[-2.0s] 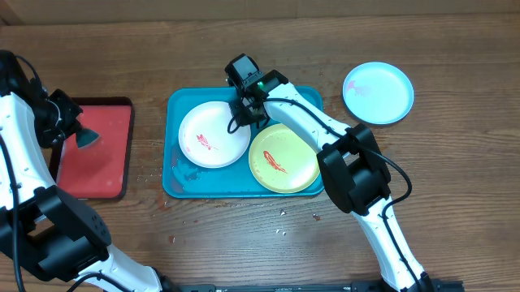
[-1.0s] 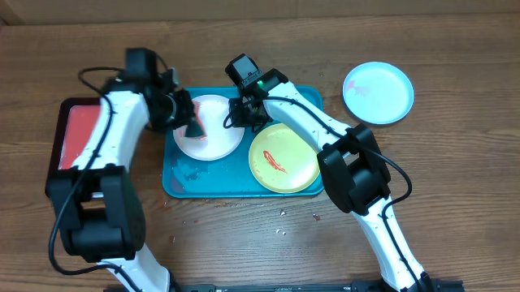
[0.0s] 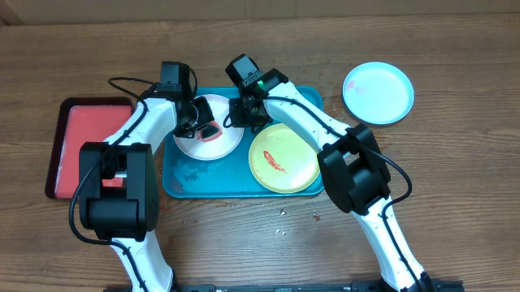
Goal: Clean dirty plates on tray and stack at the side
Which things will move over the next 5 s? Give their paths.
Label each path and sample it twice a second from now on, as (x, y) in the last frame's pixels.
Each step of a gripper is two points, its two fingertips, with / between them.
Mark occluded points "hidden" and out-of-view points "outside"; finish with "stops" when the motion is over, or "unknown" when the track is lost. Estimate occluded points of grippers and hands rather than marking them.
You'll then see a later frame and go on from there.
white plate: (208, 127) (207, 128) (207, 128) (206, 126) (202, 121) (202, 104) (202, 92) (240, 85) (334, 67) (384, 78) (379, 92)
green and pink sponge: (207, 127) (200, 128) (202, 124) (171, 126) (105, 117) (70, 125) (62, 136) (63, 135) (67, 131) (71, 128) (71, 128)
robot's left gripper: (201, 122)/(201, 122) (184, 120)/(185, 120) (209, 118)/(210, 118) (173, 125)/(173, 125) (123, 90)/(123, 90) (53, 133)/(53, 133) (54, 131)/(55, 131) (54, 130)/(54, 130) (59, 125)/(59, 125) (64, 122)/(64, 122) (64, 122)/(64, 122)
robot's right gripper: (253, 127)/(253, 127) (253, 128)/(253, 128) (253, 128)/(254, 128) (251, 128)/(251, 128) (249, 117)/(249, 117) (215, 83)/(215, 83) (215, 78)/(215, 78) (249, 76)/(249, 76) (390, 69)/(390, 69) (426, 95)/(426, 95) (395, 83)/(410, 88)

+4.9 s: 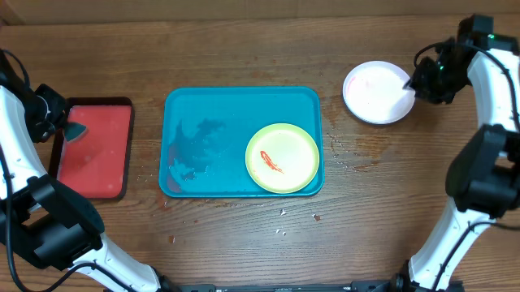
yellow plate: (282, 158) (282, 158) (282, 158) (281, 158) (270, 158) (254, 148) (250, 141) (249, 135) (249, 130) (249, 128) (248, 133)
green and pink sponge: (71, 128) (71, 128) (71, 128) (71, 128) (77, 125) (125, 109) (180, 111) (226, 118) (240, 120) (249, 121) (250, 123)
robot's left gripper: (64, 122)/(64, 122) (64, 122)/(64, 122) (64, 122)/(64, 122) (64, 122)/(64, 122) (68, 121)/(68, 120) (126, 100)/(126, 100) (187, 100)/(187, 100) (228, 115)/(229, 115) (247, 115)/(247, 115) (248, 116)/(249, 116) (251, 118)/(252, 118)
robot's right gripper: (410, 90)/(422, 96) (298, 126)/(314, 117) (304, 146)/(319, 133) (303, 145)/(313, 136) (309, 144)/(309, 143) (286, 138)/(295, 134) (294, 141)/(295, 141) (293, 139)/(293, 139) (288, 129)/(295, 129) (294, 128)/(294, 128) (290, 131)/(290, 131)

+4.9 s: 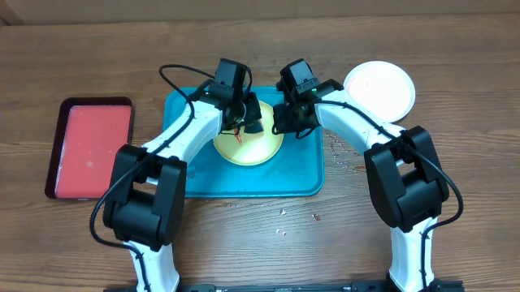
yellow plate: (248, 132) (246, 135) (245, 137) (244, 139) (244, 139) (244, 139) (243, 140) (242, 141) (244, 133) (246, 117) (249, 102)
green and pink sponge: (251, 122) (244, 127) (236, 133) (232, 139) (234, 140) (243, 138) (237, 140) (213, 128) (180, 126) (142, 141) (104, 155)
robot's left gripper: (250, 114)/(251, 114) (242, 134)/(244, 133) (211, 127)/(223, 122) (222, 135)/(233, 130) (227, 133)/(227, 133) (252, 128)/(252, 128) (235, 137)/(236, 137) (201, 126)/(201, 126) (130, 118)/(131, 118) (81, 151)/(93, 137) (74, 139)/(93, 115)
robot's right gripper: (291, 130)/(291, 130) (288, 133)/(288, 133) (287, 134)/(287, 134) (287, 134)/(287, 134) (287, 134)/(287, 134) (287, 134)/(287, 134) (287, 135)/(287, 135) (286, 137)/(286, 137) (284, 128)/(284, 128) (279, 123)/(279, 123) (280, 96)/(281, 96)

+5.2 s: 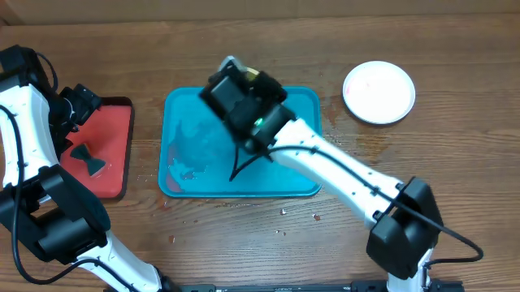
yellow plate: (250, 96) (298, 87) (345, 79) (392, 71) (381, 87) stops
robot's right gripper: (271, 84)/(271, 84) (249, 78)/(249, 77) (310, 66)/(310, 66) (435, 89)/(435, 89) (401, 95)/(432, 113) (386, 98)/(430, 109) (359, 159)/(407, 163) (358, 158)/(406, 162) (360, 166)/(408, 154) (355, 180)/(399, 165) (357, 169)/(402, 154)

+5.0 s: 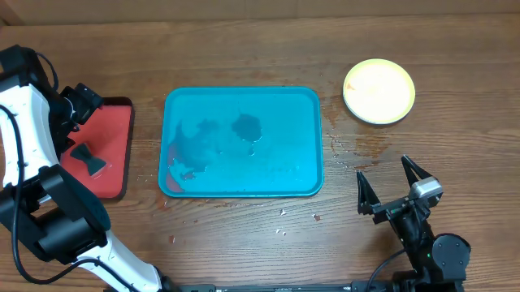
robot's left gripper: (74, 140)/(99, 108) (74, 140)/(99, 108) (74, 140)/(99, 108) (74, 140)/(99, 108) (79, 142)/(104, 109) (116, 115)/(161, 107) (134, 153)/(178, 151) (147, 168)/(188, 169) (142, 170)/(186, 172) (138, 172)/(182, 171) (133, 173)/(177, 170)
robot's right gripper: (357, 169)/(402, 154) (363, 169)/(408, 159) stops

